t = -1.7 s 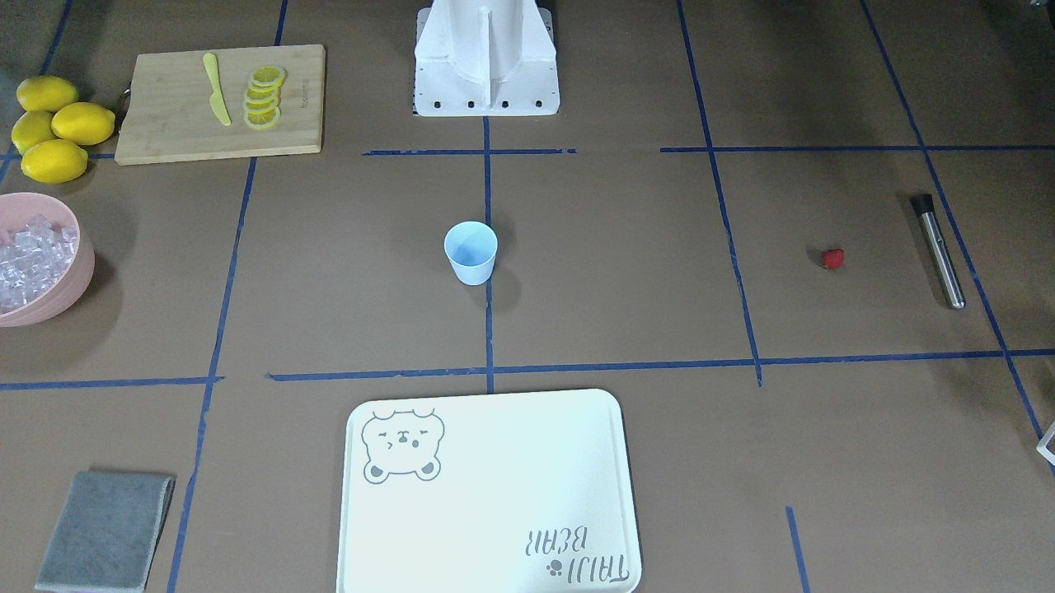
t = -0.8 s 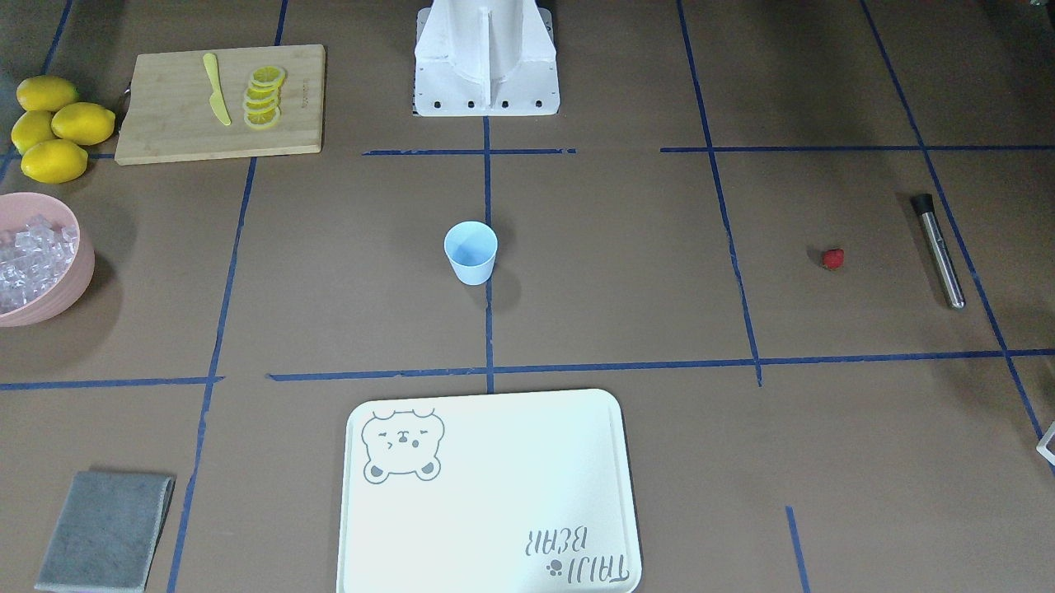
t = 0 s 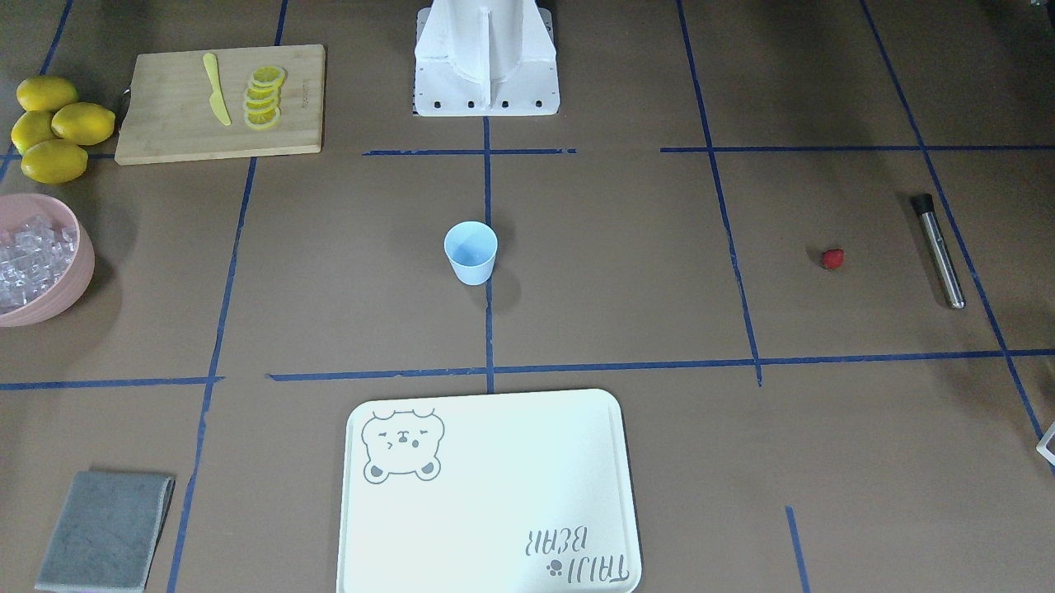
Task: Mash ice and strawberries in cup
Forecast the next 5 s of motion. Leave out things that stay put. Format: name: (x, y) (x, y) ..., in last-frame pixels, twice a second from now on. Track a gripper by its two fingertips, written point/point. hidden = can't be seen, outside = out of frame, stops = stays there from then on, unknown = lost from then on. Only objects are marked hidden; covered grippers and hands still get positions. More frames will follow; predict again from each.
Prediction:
robot's right gripper: outside outside outside outside outside (3, 247)/outside (10, 248)/outside (7, 252)/outside outside outside (39, 208)/(18, 214)

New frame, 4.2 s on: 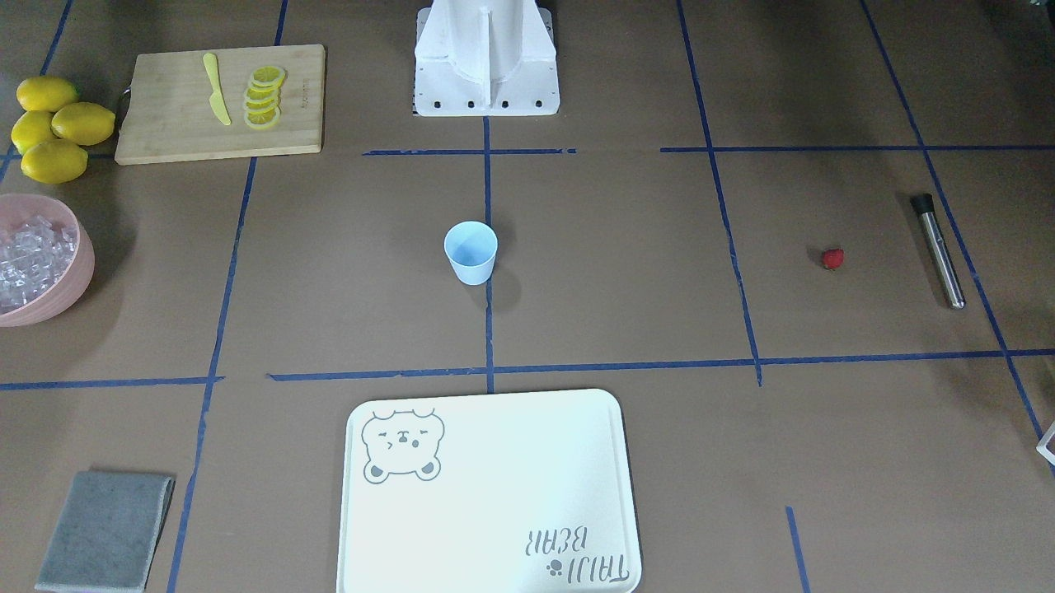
clear ice cube: hidden hidden (127, 214) (263, 217) (399, 221) (468, 226) (468, 234) (469, 252) stops
robot's right gripper: outside outside (137, 207)/(118, 213) (374, 195)/(356, 198) (463, 203)/(446, 204) (481, 220)/(465, 222) (480, 225)/(463, 226) (488, 225)/(451, 228) (493, 221)/(441, 225) (384, 198)/(313, 206) (165, 194)/(87, 203)

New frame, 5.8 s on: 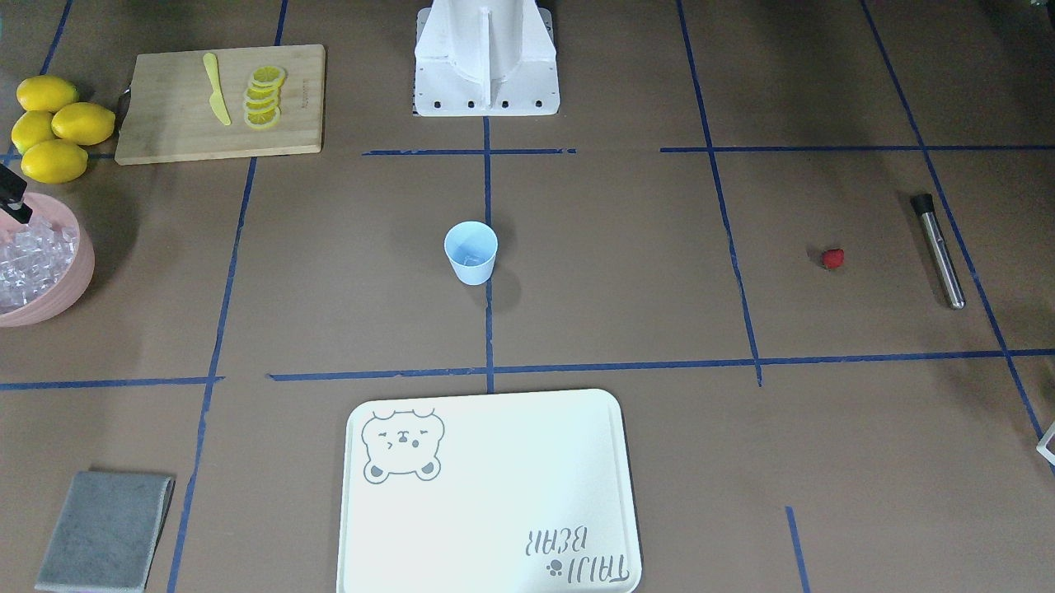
clear ice cube: (25, 241) (25, 241) (25, 241) (25, 241) (25, 241) (25, 241) (25, 241) (25, 241) (21, 238) (20, 236) (52, 237)
robot's right gripper: (28, 220)/outside (27, 230)/outside (55, 230)/outside (55, 234)/outside (52, 238)/(8, 240) (51, 240)/(11, 241) (52, 240)/(13, 241) (53, 240)/(13, 241) (44, 240)/(27, 241) (32, 232)/(16, 233) (72, 238)/(54, 240)

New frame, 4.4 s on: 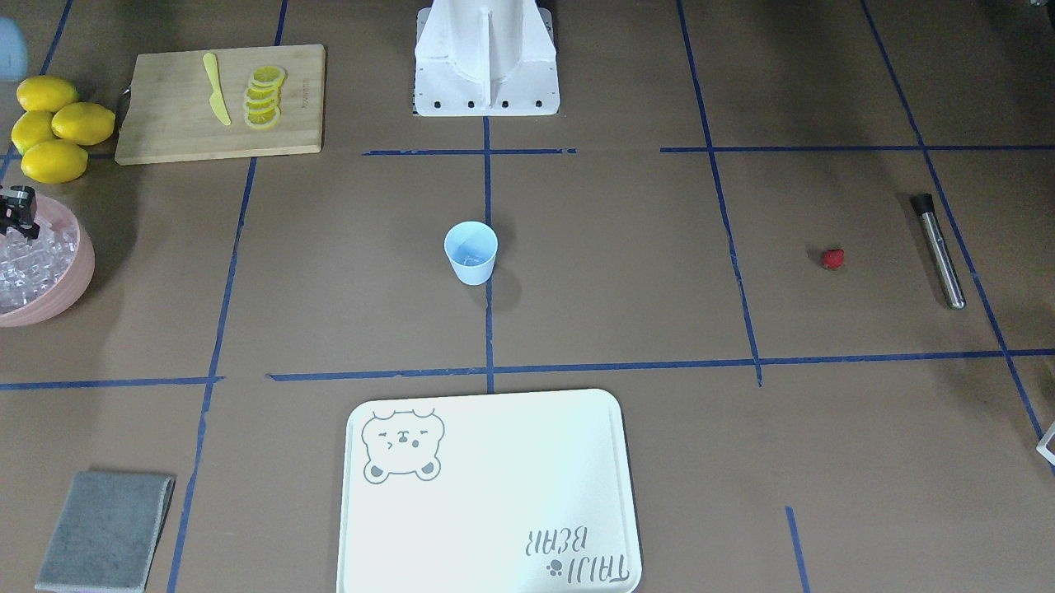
clear ice cube: (16, 236) (31, 237) (156, 234) (297, 230) (438, 227) (472, 236) (475, 249) stops
robot's right gripper: (37, 236)/(21, 236) (49, 234)/(32, 236) (202, 227)/(184, 229) (386, 202)/(370, 203) (468, 211)/(453, 212) (486, 233)/(472, 234) (485, 235)/(471, 236) (489, 233)/(468, 234) (492, 233)/(457, 235) (458, 233)/(391, 237) (254, 234)/(178, 244)

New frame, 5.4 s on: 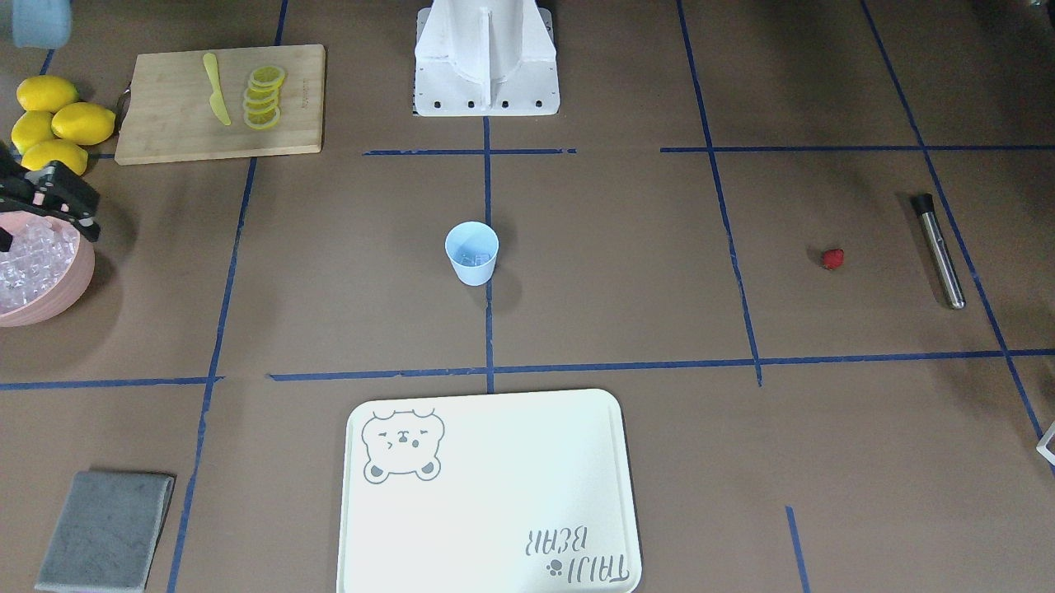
robot's right gripper: (97, 237)/(17, 247) (31, 250)/outside (31, 266)/outside (44, 266)/outside (40, 268)/outside (38, 270)/outside (32, 272)/outside (17, 276)/(1, 276) (6, 266)/outside (111, 260)/(93, 262) (312, 236)/(296, 237)

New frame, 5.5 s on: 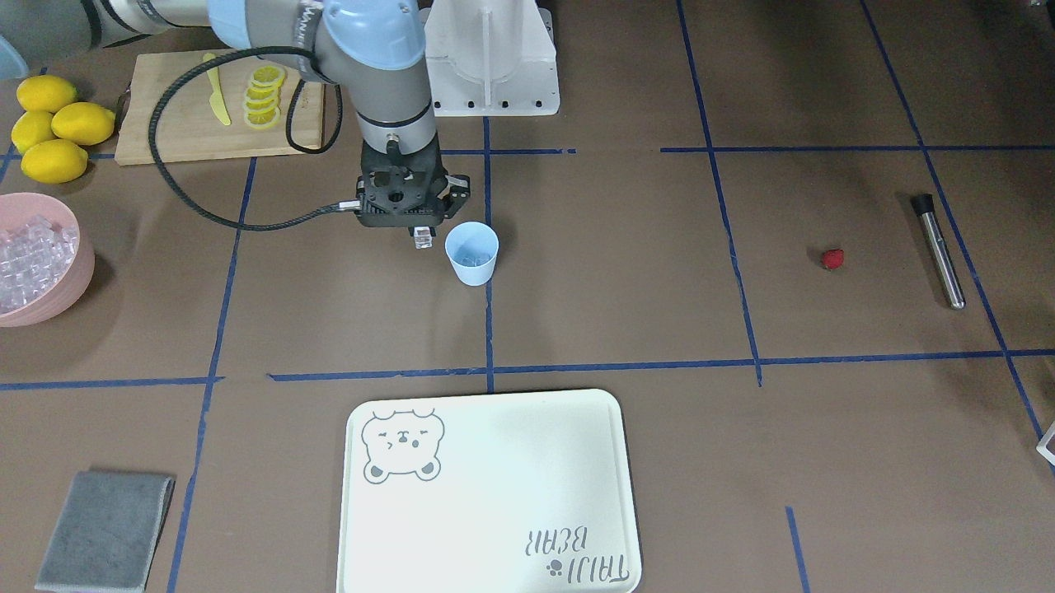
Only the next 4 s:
clear ice cube: (422, 237) (469, 237) (474, 243) (474, 251) stops
robot's left gripper: outside outside outside outside outside outside/(1034, 221) (1015, 239)/(953, 230) (919, 246)/(865, 244) (873, 258)/(821, 258)
robot's right gripper: (434, 228)/(418, 228) (481, 227)/(466, 227) (488, 225)/(473, 225) (490, 226)/(463, 225) (504, 222)/(446, 222) (457, 222)/(390, 224) (297, 242)/(219, 253) (51, 267)/outside outside

